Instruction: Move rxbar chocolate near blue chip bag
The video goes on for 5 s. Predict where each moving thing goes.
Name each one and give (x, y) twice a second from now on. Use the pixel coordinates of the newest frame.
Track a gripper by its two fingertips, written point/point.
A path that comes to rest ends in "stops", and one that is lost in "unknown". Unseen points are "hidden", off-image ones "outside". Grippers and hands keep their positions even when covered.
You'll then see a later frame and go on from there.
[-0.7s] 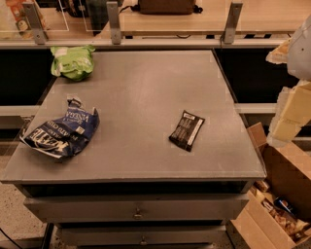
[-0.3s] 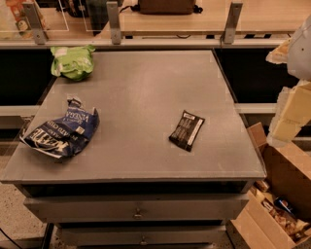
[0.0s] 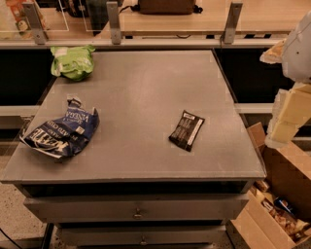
dark chocolate RXBAR: (187, 130) (187, 130) (187, 130) (187, 130) (187, 130) (187, 130) (187, 130) (187, 130) (186, 130) (184, 128) (176, 124)
robot gripper: (260, 59)/(271, 145) (233, 70)/(258, 145) (211, 81)/(244, 146) (192, 92)/(229, 146) (180, 98)/(223, 147) (173, 101)/(222, 147) (166, 106)/(223, 147) (169, 120)/(205, 144) (171, 124)/(195, 141) (171, 124)/(191, 138) (163, 121)/(182, 134)

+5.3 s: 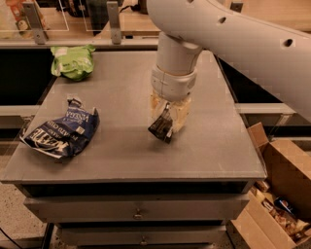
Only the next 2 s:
dark chocolate RXBAR: (168, 121) (147, 126) (128, 132) (112, 134) (101, 129)
robot gripper: (155, 118)/(175, 131) (134, 122)/(154, 135) (113, 129)/(135, 141) (97, 132)/(119, 142) (87, 127)/(109, 137)

